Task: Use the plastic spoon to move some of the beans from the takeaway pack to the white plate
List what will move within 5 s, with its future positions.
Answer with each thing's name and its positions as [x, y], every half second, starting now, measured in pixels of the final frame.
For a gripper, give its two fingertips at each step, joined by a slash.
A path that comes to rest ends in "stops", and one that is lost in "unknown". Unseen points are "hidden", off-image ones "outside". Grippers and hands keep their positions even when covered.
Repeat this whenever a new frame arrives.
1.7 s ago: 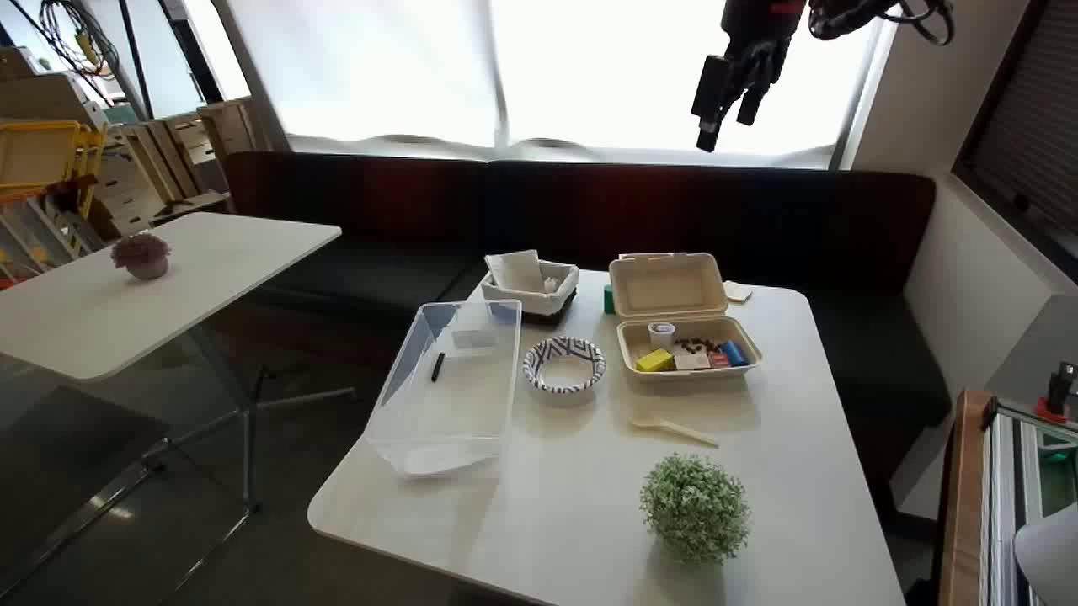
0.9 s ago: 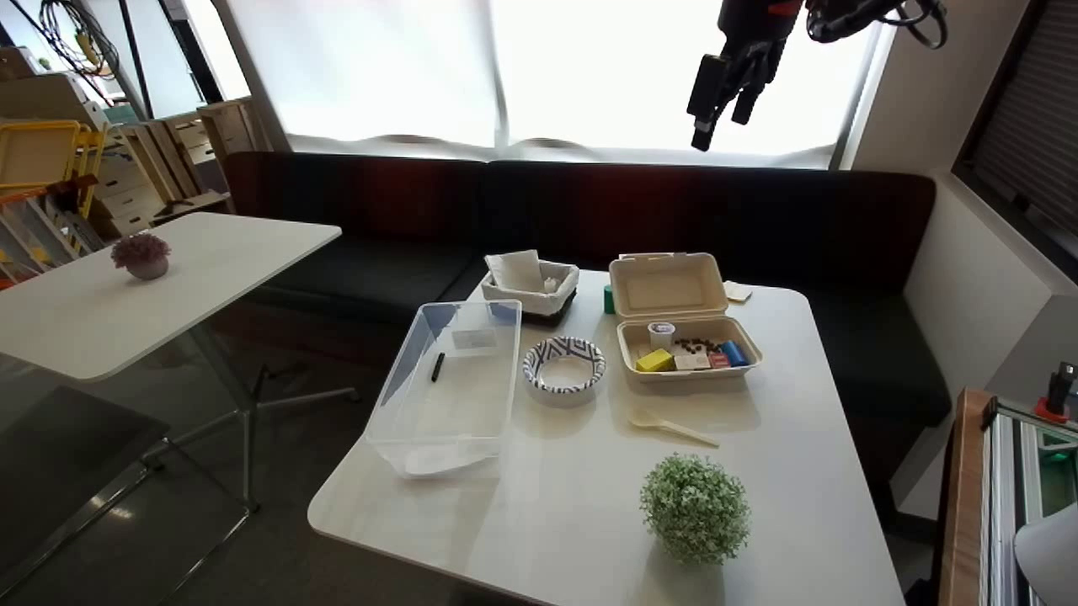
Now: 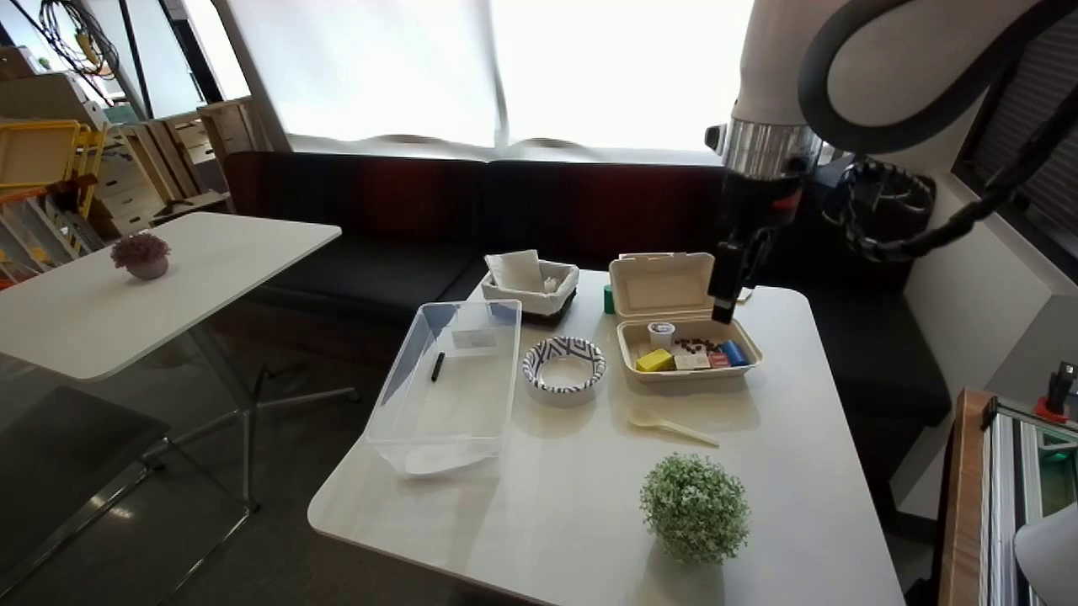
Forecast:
cream plastic spoon: [670, 429] [670, 429] [670, 429] [670, 429] [670, 429] [670, 429] [670, 429] [670, 429] [662, 421] [654, 412] [661, 372]
gripper: [745, 287]/[723, 320] [733, 332]/[712, 368] [730, 341]/[709, 378] [712, 375]/[692, 414] [701, 394]/[681, 434] [697, 406]/[679, 443] [692, 421]/[682, 443] [681, 423]/[674, 444] [679, 433]/[677, 440] [667, 424]/[665, 430] [672, 360]/[669, 365]

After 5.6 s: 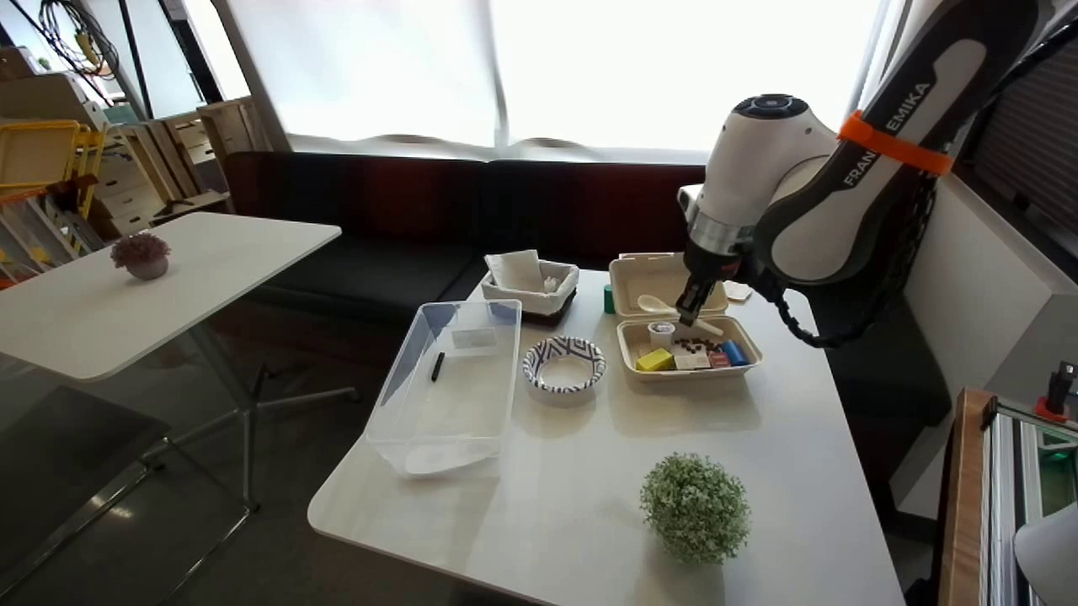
cream plastic spoon: [675, 313] [720, 300] [733, 327] [727, 331] [721, 336] [715, 340] [711, 339] stops
gripper: [688, 318]/[685, 323] [733, 301]/[730, 306] [744, 325]/[743, 331] [743, 330]/[742, 336] [740, 344]/[738, 349] [730, 345]/[726, 349] [710, 345]/[706, 348] [712, 341]/[706, 343] [717, 347]/[711, 348] stops

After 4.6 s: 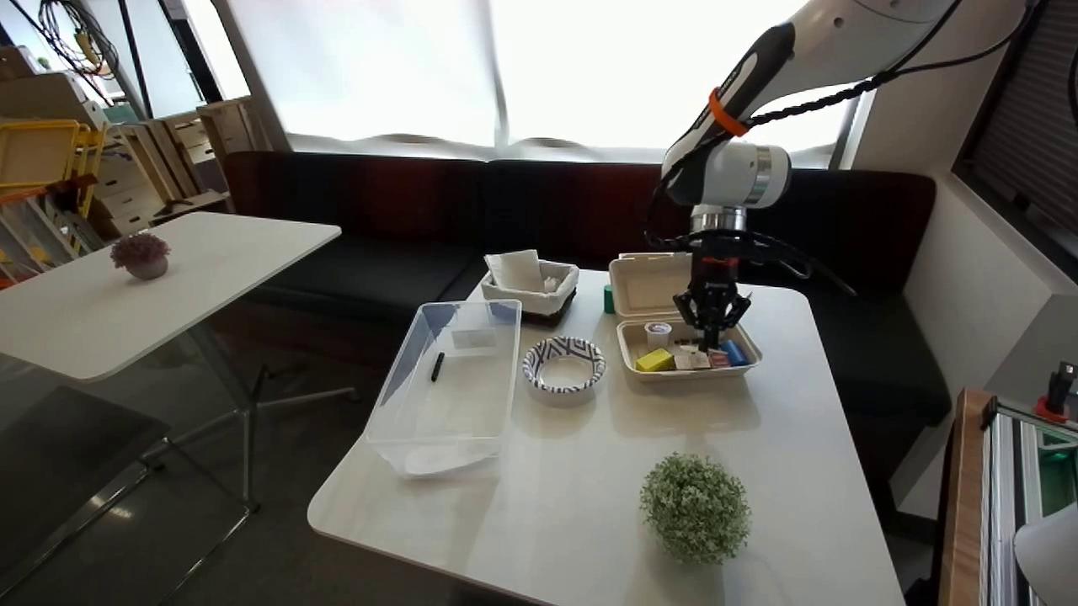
cream plastic spoon: [707, 342] [705, 340] [698, 344] [695, 346] [694, 345] [691, 341] [691, 337] [692, 336] [692, 334] [688, 328] [686, 327]
beige takeaway pack: [680, 320] [680, 320] [680, 320] [680, 320] [680, 318] [680, 315] [679, 313] [679, 313] [679, 310] [679, 299] [680, 298]
dark brown beans: [692, 345] [691, 345] [688, 345] [687, 345] [686, 344] [684, 341] [682, 338] [682, 337] [681, 336] [676, 330] [674, 328]
gripper: [714, 352]/[707, 352] [713, 352]/[706, 352] [706, 350]/[699, 349] [700, 349]/[694, 348] [702, 348]/[695, 347] [698, 340]/[691, 339] [697, 338]/[691, 337] [699, 336]/[692, 334] [699, 336]/[693, 335] [693, 332]/[687, 330] [691, 331]/[684, 330]

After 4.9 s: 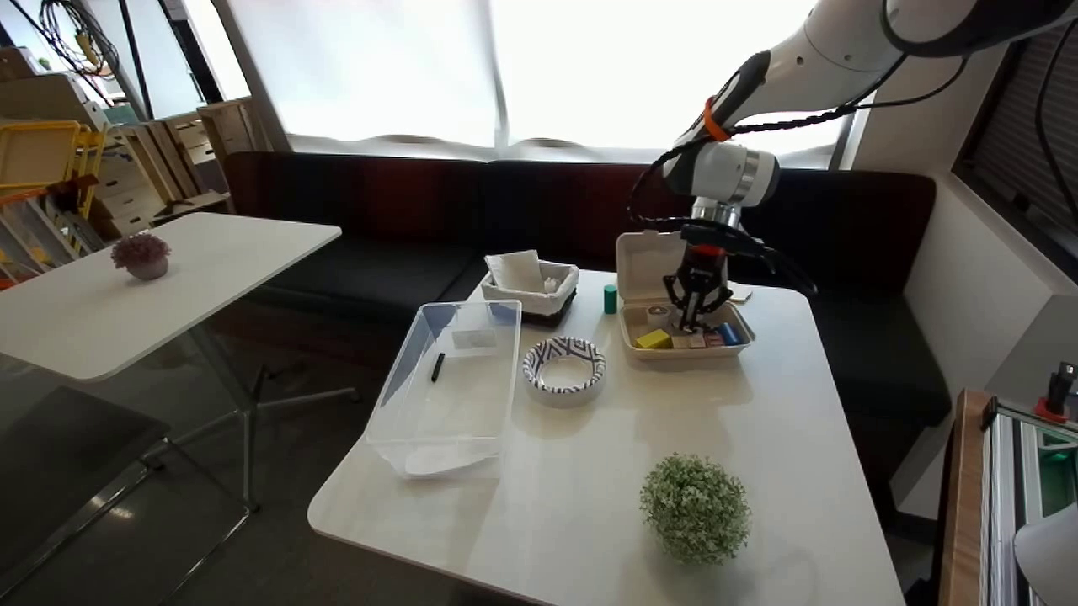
cream plastic spoon: [686, 327] [686, 328] [688, 327] [690, 325] [695, 325] [703, 326] [709, 325] [713, 323] [715, 320] stops
beige takeaway pack: [679, 298] [685, 297] [691, 296] [695, 296] [700, 298] [706, 301] [708, 301] stops
dark brown beans: [674, 328] [675, 330] [678, 329] [681, 328] [687, 328] [694, 330] [699, 329] [702, 326] [705, 322] stops
gripper: [691, 332]/[685, 330] [692, 330]/[685, 329] [693, 329]/[687, 328] [694, 328]/[688, 326] [701, 326]/[695, 325] [710, 327]/[703, 326] [717, 327]/[710, 325] [722, 324]/[715, 323] stops

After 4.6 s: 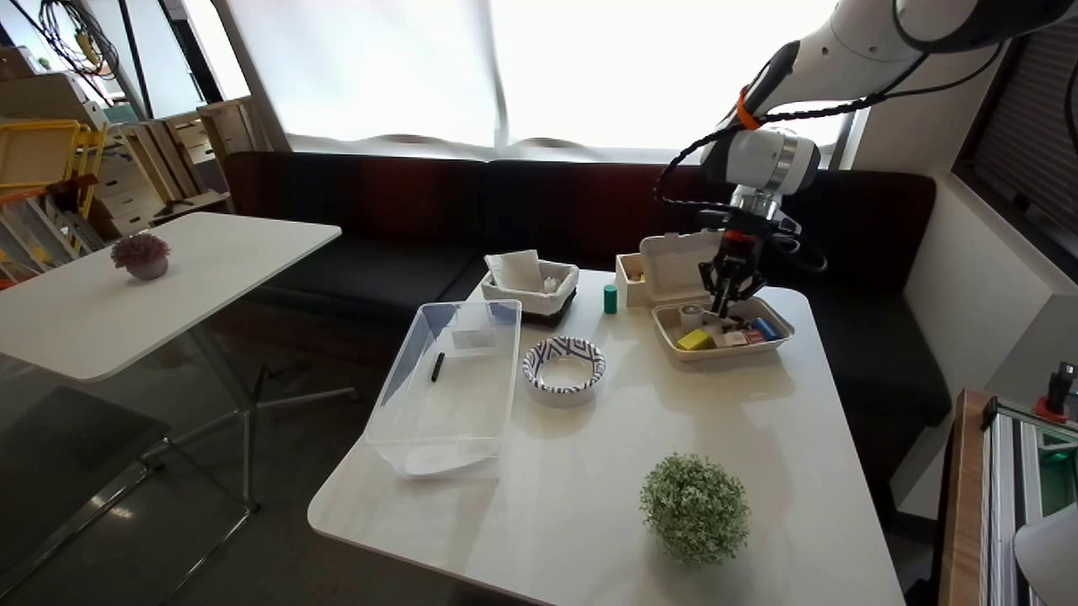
cream plastic spoon: [718, 316] [718, 315] [719, 314] [718, 314] [716, 316] [712, 316] [707, 316] [701, 315] [681, 341] [652, 372] [632, 368]
dark brown beans: [707, 318] [709, 317] [710, 315] [710, 315] [707, 315] [702, 313] [694, 309] [686, 305] [660, 327] [625, 357] [605, 357]
gripper: [723, 318]/[717, 317] [724, 317]/[718, 315] [727, 314]/[721, 312] [727, 315]/[721, 313] [722, 321]/[716, 319] [722, 312]/[716, 310] [742, 302]/[735, 301] [733, 304]/[726, 305] [685, 351]/[680, 354] [668, 375]/[663, 379] [649, 372]/[644, 376]

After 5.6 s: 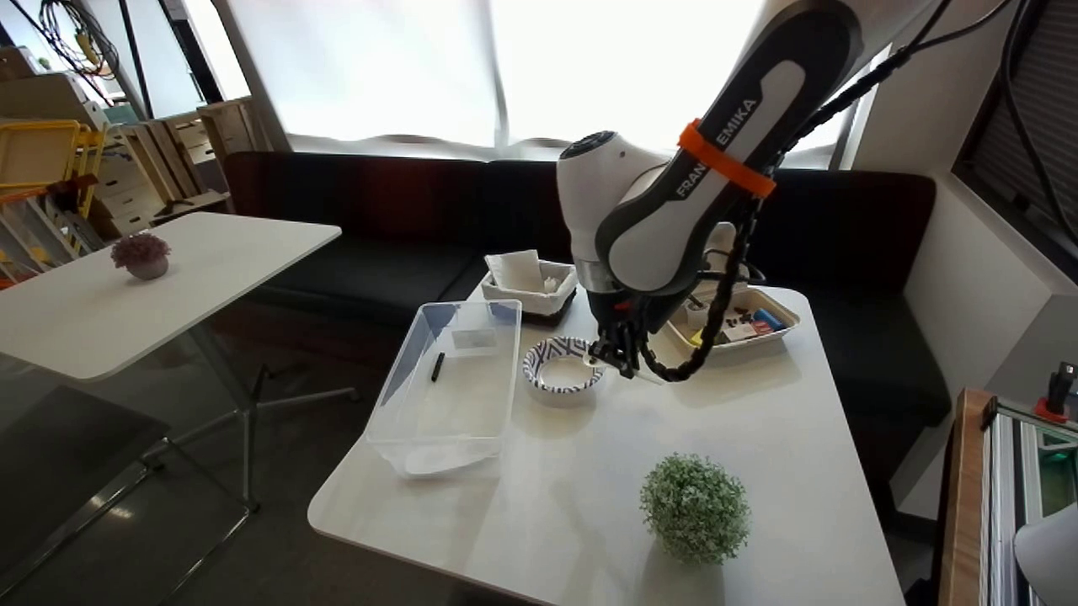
cream plastic spoon: [617, 367] [606, 364] [595, 364] hidden hidden hidden [588, 343] [620, 318] [657, 290] [641, 302] [627, 313]
dark brown beans: [590, 360] [584, 362] [576, 364] hidden hidden hidden hidden hidden [556, 380] stops
gripper: [632, 368]/[628, 373] [627, 359]/[624, 365] [621, 351]/[620, 358] [601, 353]/[600, 360] [589, 349]/[589, 356] [585, 341]/[585, 348] [586, 341]/[586, 349] [641, 275]/[638, 281] [672, 285]/[668, 291] [656, 292]/[652, 298] [640, 314]/[636, 319]

